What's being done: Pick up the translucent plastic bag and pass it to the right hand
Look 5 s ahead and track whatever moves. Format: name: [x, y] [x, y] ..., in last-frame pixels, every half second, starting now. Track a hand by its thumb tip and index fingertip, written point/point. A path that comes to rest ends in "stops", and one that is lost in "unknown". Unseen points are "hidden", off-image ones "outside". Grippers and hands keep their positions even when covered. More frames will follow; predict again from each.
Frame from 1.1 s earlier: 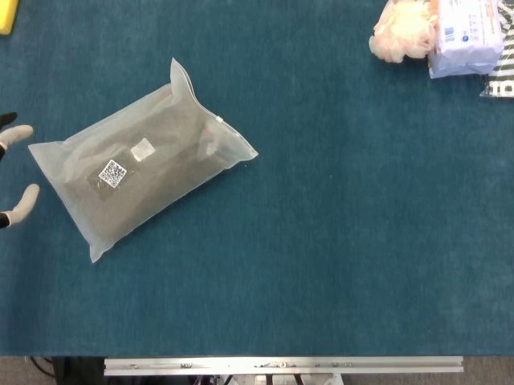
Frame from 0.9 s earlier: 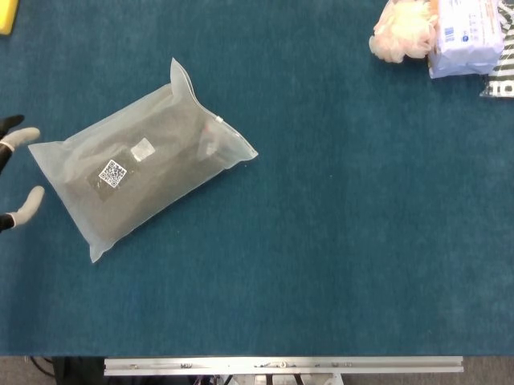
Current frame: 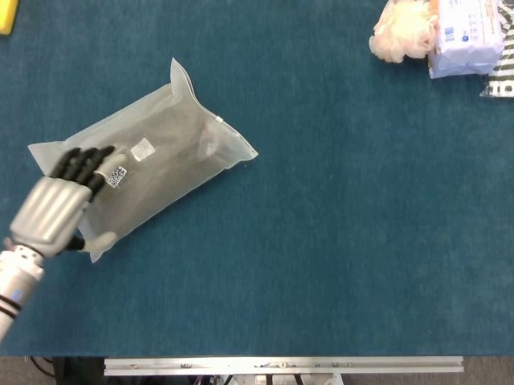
translucent plastic bag: [143, 159] [143, 159] [135, 139] [134, 140] [134, 140] [141, 140] [137, 140] [167, 154] [212, 174] [234, 188] [239, 194]
left robot hand: [114, 236]/[124, 156] [124, 232]/[138, 159] [83, 186]/[88, 112] [90, 190]/[97, 116] [99, 185]/[108, 113] [109, 172]/[105, 123] [124, 172]/[112, 129] [143, 183]/[138, 135] [175, 200]/[176, 149] [202, 212]/[205, 161] [209, 214]/[211, 162]
right robot hand: outside outside outside outside outside outside outside [475, 199]/[459, 115] [405, 204]/[368, 136] [340, 203]/[297, 143] [307, 193]/[271, 145]

